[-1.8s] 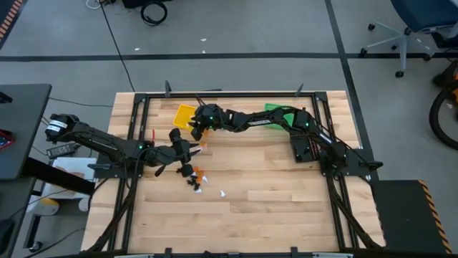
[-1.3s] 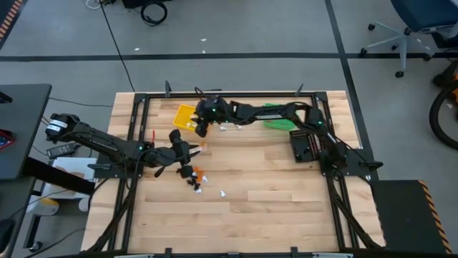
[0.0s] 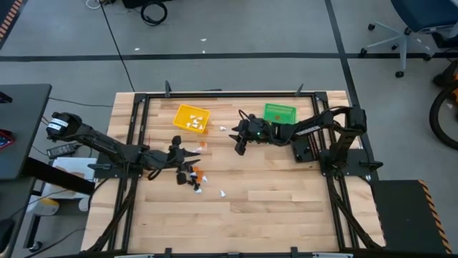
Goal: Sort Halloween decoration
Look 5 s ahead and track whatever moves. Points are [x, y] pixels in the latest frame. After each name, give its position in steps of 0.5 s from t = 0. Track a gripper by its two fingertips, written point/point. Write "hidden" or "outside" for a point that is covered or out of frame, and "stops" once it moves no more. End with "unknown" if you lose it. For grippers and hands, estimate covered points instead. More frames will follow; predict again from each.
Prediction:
white ghost decoration: [223, 193] [223, 193] [223, 193] [223, 193] [223, 193] [223, 193] [223, 193] [223, 193] [223, 193] [223, 193] [226, 182]
robot's right gripper: [229, 135]/[232, 129] [228, 135]/[233, 127] [226, 137]/[231, 128] [230, 138]/[235, 128] [229, 144]/[233, 134] [225, 162]/[227, 150] [217, 188]/[216, 175] [215, 201]/[213, 189] [217, 199]/[216, 193] [218, 196]/[217, 192] [223, 184]/[223, 180]

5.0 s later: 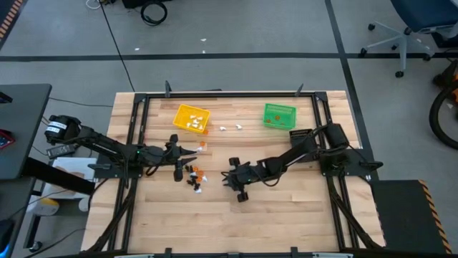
white ghost decoration: [226, 182] [229, 181] [231, 181] [229, 184] [226, 179] [216, 157] [204, 136] [196, 129] [190, 123] stops
robot's right gripper: [223, 184]/[223, 180] [226, 181]/[225, 176] [228, 187]/[226, 178] [227, 186]/[226, 181] [226, 182]/[226, 179] [210, 162]/[210, 159] [201, 128]/[202, 126] [193, 123]/[194, 120] [189, 122]/[191, 119] [190, 123]/[193, 119] [193, 124]/[196, 119]

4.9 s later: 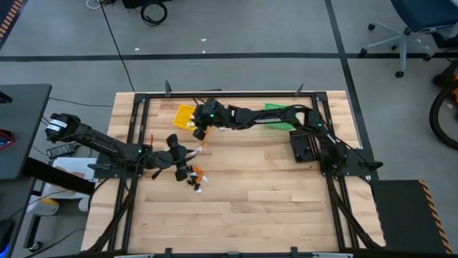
robot's left gripper: [195, 153]/[196, 157] [197, 167]/[197, 170] [198, 170]/[197, 178] [197, 169]/[197, 177] [193, 168]/[193, 175] [193, 170]/[194, 178] [185, 168]/[187, 176] [181, 168]/[183, 175] [180, 164]/[183, 171] [179, 166]/[182, 172] [179, 169]/[180, 170]
robot's right gripper: [191, 121]/[193, 115] [209, 151]/[210, 145] [220, 168]/[220, 162] [223, 167]/[224, 162] stops

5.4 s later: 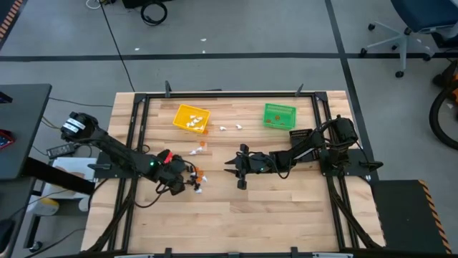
small black decoration: [192, 170] [200, 166] [211, 164] [219, 163] [225, 161] stops
robot's left gripper: [181, 171]/[181, 171] [191, 166]/[191, 166] [211, 165]/[211, 165] [220, 165]/[220, 165] [225, 161]/[225, 161] [226, 162]/[226, 163] [227, 164]/[227, 164] [227, 163]/[227, 164] [227, 162]/[227, 164] [227, 159]/[227, 167] [226, 158]/[226, 166]
robot's right gripper: [224, 170]/[225, 164] [224, 170]/[224, 164] [222, 169]/[223, 163] [227, 167]/[227, 161] [226, 167]/[226, 160] [226, 166]/[226, 158] [226, 166]/[226, 158] [226, 163]/[226, 158] [226, 159]/[226, 157] stops

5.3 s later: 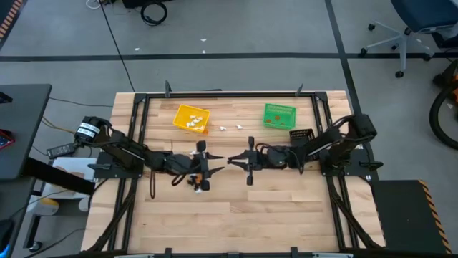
robot's left gripper: [223, 160]/[224, 168] [218, 164]/[219, 172] [218, 164]/[218, 172] [215, 164]/[216, 171] [207, 168]/[207, 175] [200, 172]/[199, 179] [190, 170]/[189, 177] [192, 169]/[190, 175] [190, 168]/[187, 173] stops
robot's right gripper: [228, 161]/[228, 159] [271, 151]/[272, 149] [300, 148]/[302, 146] [301, 150]/[305, 147] [267, 143]/[270, 139] [233, 157]/[234, 152] [226, 163]/[227, 158] [226, 166]/[227, 161] stops

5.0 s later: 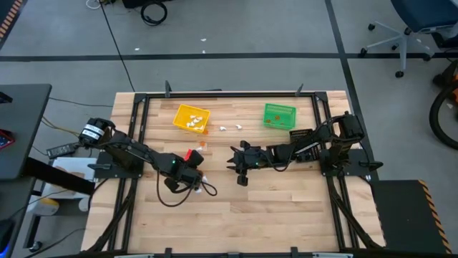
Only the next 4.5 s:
small black decoration: hidden hidden hidden hidden hidden [213, 159] [221, 156] [227, 155] [228, 156] [230, 155]
robot's left gripper: [193, 167]/[189, 172] [193, 165]/[189, 170] [193, 167]/[190, 170] [192, 169]/[191, 169] [193, 165]/[193, 165] [211, 158]/[211, 158] [222, 155]/[222, 155] [225, 155]/[225, 155] [226, 157]/[226, 157] [224, 157]/[224, 161]
robot's right gripper: [227, 167]/[227, 162] [227, 167]/[227, 162] [227, 167]/[227, 162] [226, 167]/[227, 162] [226, 167]/[226, 162] [224, 161]/[225, 156] [226, 158]/[228, 153] stops

